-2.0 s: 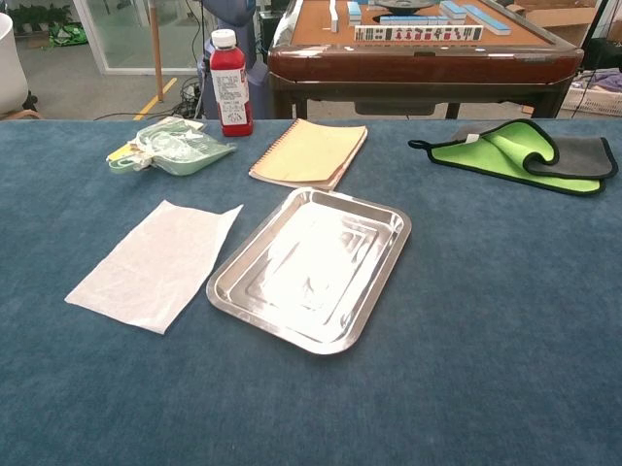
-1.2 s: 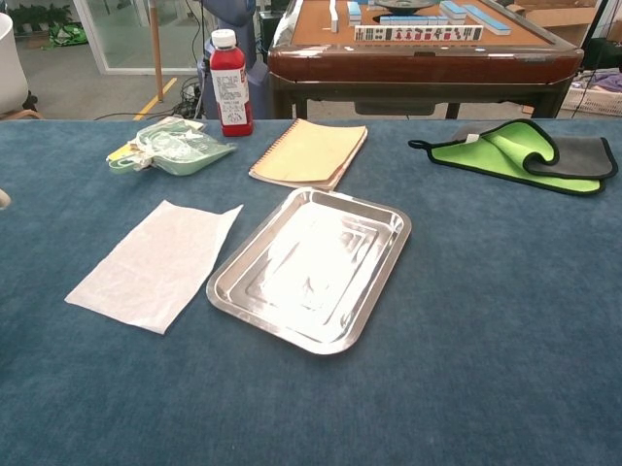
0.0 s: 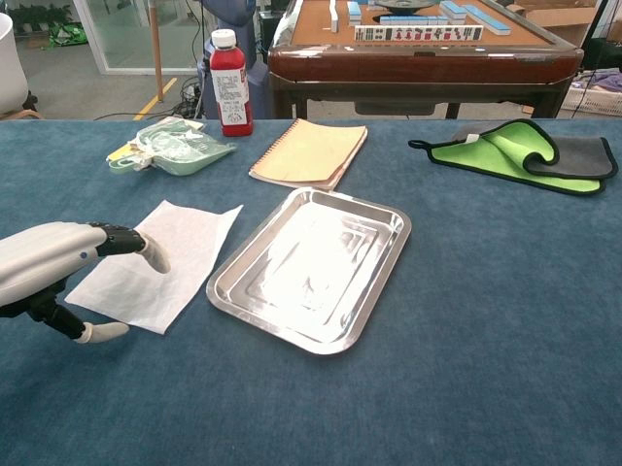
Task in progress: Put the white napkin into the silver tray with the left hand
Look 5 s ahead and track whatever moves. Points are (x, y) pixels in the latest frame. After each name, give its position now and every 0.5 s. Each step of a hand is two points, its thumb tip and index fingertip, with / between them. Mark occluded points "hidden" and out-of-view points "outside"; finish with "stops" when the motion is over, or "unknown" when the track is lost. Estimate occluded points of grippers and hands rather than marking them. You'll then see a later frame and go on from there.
white napkin: (155, 264) (155, 264) (156, 263) (165, 245) (176, 209) (179, 206) (191, 206) (315, 244) (316, 258) (319, 272) (303, 267)
left robot hand: (127, 327)/(167, 271) (139, 333)/(177, 278) (147, 330)/(180, 276) (158, 303)/(184, 256) (159, 240)/(176, 225) (157, 223)/(163, 218) (191, 190)/(194, 185) (306, 221)/(310, 216) (293, 247)/(298, 245) (299, 267)/(304, 264) (285, 256)/(289, 253)

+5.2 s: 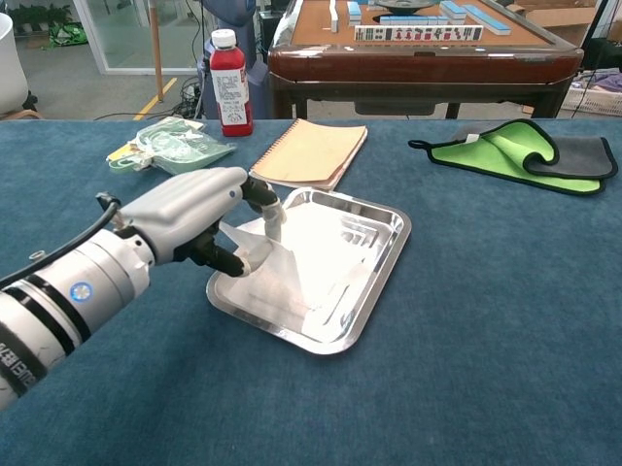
white napkin: (293, 261) (298, 277) (308, 277) (308, 276) (308, 272) (310, 264) (313, 262) (310, 267) stops
left robot hand: (270, 245)/(274, 242) (293, 273)/(296, 269) (317, 278)/(328, 275) (328, 299)/(364, 222) (347, 317)/(391, 233) (330, 309)/(371, 227) (335, 301)/(372, 220) (325, 317)/(368, 226) (274, 292)/(312, 196) (141, 245)/(171, 147) outside

